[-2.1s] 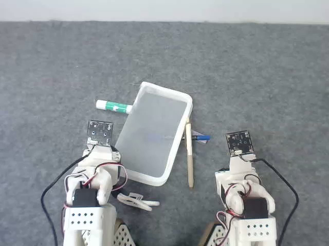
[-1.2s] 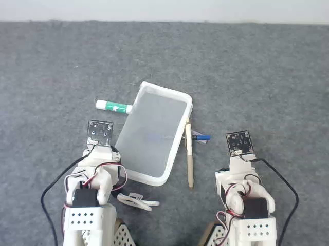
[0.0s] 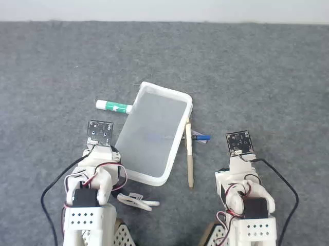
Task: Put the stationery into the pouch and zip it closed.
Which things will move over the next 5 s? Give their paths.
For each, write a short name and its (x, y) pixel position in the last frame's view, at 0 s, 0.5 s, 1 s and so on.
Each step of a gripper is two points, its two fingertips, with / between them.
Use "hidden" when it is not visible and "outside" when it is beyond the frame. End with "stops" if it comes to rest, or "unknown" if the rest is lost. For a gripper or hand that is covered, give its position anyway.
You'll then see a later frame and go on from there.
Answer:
white mesh zipper pouch: (152, 133) (152, 133) (152, 133) (152, 133) (152, 133) (152, 133) (152, 133) (152, 133) (152, 133) (154, 131) (168, 124)
beige pen: (190, 153) (190, 153) (190, 153) (190, 153) (190, 153) (190, 153) (190, 153) (190, 153) (190, 153) (192, 153) (203, 156)
left gripper: (105, 146)/(109, 146) (105, 146)/(109, 146) (103, 140)/(107, 140) (95, 138)/(99, 138) (91, 133)/(95, 133) (89, 133)/(93, 133) (82, 131)/(86, 131) (82, 131)/(86, 131) (82, 131)/(86, 131) (72, 134)/(76, 133) (72, 135)/(77, 134)
right gripper: (230, 166)/(234, 165) (230, 166)/(234, 165) (230, 166)/(234, 165) (225, 159)/(229, 157) (204, 154)/(209, 149) (163, 175)/(172, 161) (136, 203)/(141, 185) (134, 205)/(137, 191) (137, 202)/(139, 197) (161, 181)/(164, 176) (200, 141)/(205, 138)

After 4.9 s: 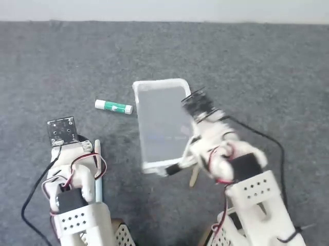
white mesh zipper pouch: (166, 125) (177, 121) (177, 121) (177, 119) (177, 118) (176, 117) (176, 117) (175, 116) (174, 112) (173, 107) (171, 102)
beige pen: (201, 154) (212, 162) stops
blue and black marker: (178, 138) (178, 149) stops
left gripper: (72, 135)/(77, 134) (72, 135)/(77, 134) (72, 135)/(77, 134) (72, 134)/(76, 133) (71, 133)/(75, 132) (71, 132)/(75, 132) (71, 132)/(75, 132) (71, 132)/(77, 132) (70, 132)/(88, 131) (69, 132)/(99, 130) (76, 120)/(111, 116)
right gripper: (198, 142)/(203, 139) (210, 138)/(215, 136) (197, 158)/(204, 152) (193, 164)/(203, 156) (189, 170)/(201, 159) (186, 173)/(199, 162) (187, 172)/(197, 163) (188, 169)/(194, 163) (184, 161)/(190, 156) (181, 153)/(186, 148) (173, 145)/(178, 140)

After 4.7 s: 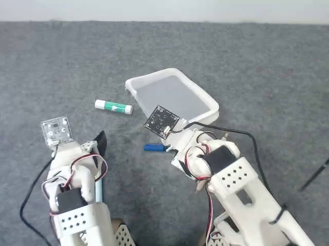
white mesh zipper pouch: (172, 105) (170, 101) (169, 97) (170, 94) (170, 94) (171, 95) (170, 94) (167, 96) (166, 95) (163, 91) (161, 89)
left gripper: (68, 132)/(103, 130) (82, 112)/(116, 106) (96, 111)/(129, 107) (110, 114)/(142, 114) (112, 116)/(151, 118) (114, 116)/(153, 118) (118, 117)/(157, 119) (119, 117)/(156, 120) (121, 118)/(156, 121) (116, 118)/(151, 118) (112, 118)/(146, 117)
right gripper: (180, 150)/(185, 145) (168, 142)/(173, 137) (163, 136)/(169, 131) (160, 131)/(167, 126) (160, 126)/(167, 122) (161, 121)/(169, 116) (160, 123)/(169, 117) (157, 127)/(166, 121) (156, 131)/(165, 125) (159, 133)/(167, 128) (162, 132)/(169, 127)

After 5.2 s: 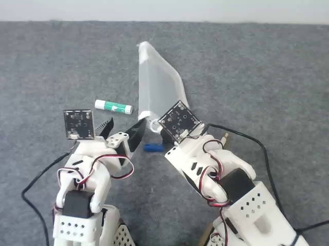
white mesh zipper pouch: (161, 89) (154, 93) (148, 96) (142, 99) (142, 99) (142, 99) (142, 99) (142, 99) (144, 100) (146, 102) (150, 105)
left gripper: (113, 117)/(145, 118) (109, 119)/(131, 119) (105, 120)/(117, 121) (101, 121)/(106, 122) (101, 121)/(106, 122) (101, 121)/(106, 122) (101, 121)/(106, 122) (101, 121)/(106, 122) (104, 122)/(109, 123) (107, 124)/(112, 125) (111, 124)/(116, 125)
right gripper: (163, 130)/(170, 126) (172, 129)/(180, 123) (182, 127)/(190, 121) (185, 129)/(195, 121) (165, 145)/(178, 132) (153, 150)/(166, 136) (145, 146)/(156, 136) (138, 142)/(146, 135) (144, 142)/(152, 135) (151, 141)/(158, 135) (159, 142)/(166, 136)

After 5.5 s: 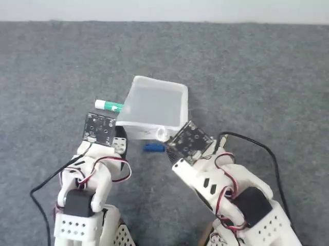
white mesh zipper pouch: (154, 108) (150, 108) (149, 109) (152, 114) (153, 118) (142, 119) (135, 119) stops
left gripper: (114, 125)/(119, 126) (109, 125)/(114, 126) (107, 124)/(112, 126) (111, 123)/(116, 126) (111, 122)/(116, 126) (100, 123)/(105, 125) (94, 123)/(98, 125) stops
right gripper: (167, 143)/(174, 137) (173, 137)/(181, 131) (176, 136)/(185, 131) (174, 145)/(183, 138) (175, 149)/(186, 141) (189, 130)/(206, 123) (204, 122)/(226, 116) (213, 129)/(235, 126) (213, 134)/(233, 133) (214, 135)/(229, 135) (215, 136)/(226, 137)

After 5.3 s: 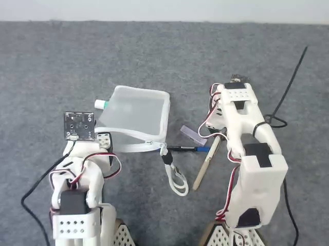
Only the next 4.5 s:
beige pen: (208, 160) (205, 162) (203, 163) (198, 165) (184, 170) (171, 175) (157, 155) (140, 145) (128, 145) (127, 151)
right gripper: (216, 136)/(224, 138) (212, 135)/(219, 136) (207, 133)/(215, 135) (201, 133)/(209, 133) (184, 136)/(193, 135) (169, 143)/(179, 139) (156, 124)/(166, 121) (136, 119)/(145, 115) (122, 124)/(130, 118) (121, 132)/(130, 125)

